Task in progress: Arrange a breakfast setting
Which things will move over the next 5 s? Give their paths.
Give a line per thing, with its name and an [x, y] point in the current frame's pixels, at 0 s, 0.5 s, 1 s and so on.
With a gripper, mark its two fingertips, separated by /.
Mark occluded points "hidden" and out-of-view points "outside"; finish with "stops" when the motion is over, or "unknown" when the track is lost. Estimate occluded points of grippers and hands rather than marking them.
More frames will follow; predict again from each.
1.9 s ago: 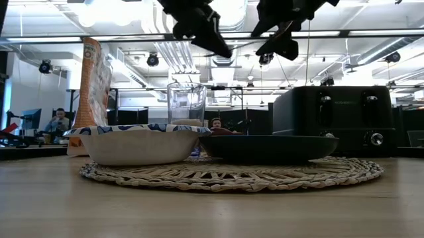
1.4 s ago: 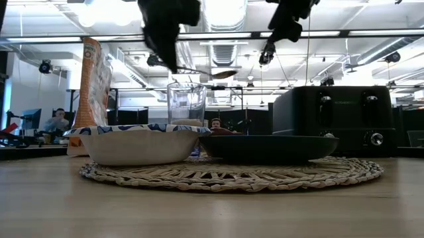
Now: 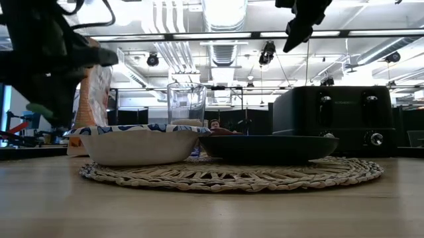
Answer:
metal spoon: [74, 128] [74, 140] [74, 153] [64, 164] [61, 167] stops
white bowl with blue patterned rim: [138, 144] [140, 144] [142, 143] [147, 144] stops
left gripper: [58, 128]/[68, 126] [57, 143]/[67, 142] [56, 158]/[67, 158] [48, 144]/[66, 142] [50, 83]/[66, 84] [70, 58]/[81, 58] [85, 50]/[94, 48] [87, 48]/[95, 46] [107, 59]/[115, 54] [129, 70]/[137, 63] [147, 84]/[153, 77]
right gripper: [285, 52]/[286, 48] [288, 55]/[287, 52] [291, 57]/[287, 55] [289, 60]/[286, 57] [292, 40]/[290, 36] [298, 38]/[299, 30] [304, 47]/[306, 35] [309, 62]/[309, 51] [309, 70]/[307, 59] [308, 78]/[306, 67] [308, 84]/[305, 74]

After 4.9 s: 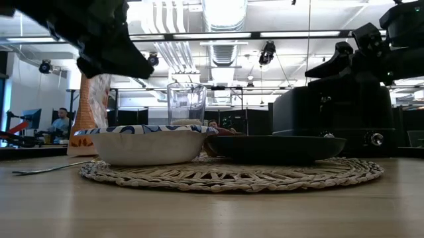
left gripper: [147, 79]/[154, 70] [129, 79]/[136, 72] [115, 87]/[119, 81] [112, 84]/[116, 78] [109, 82]/[113, 76] [110, 85]/[113, 79] stops

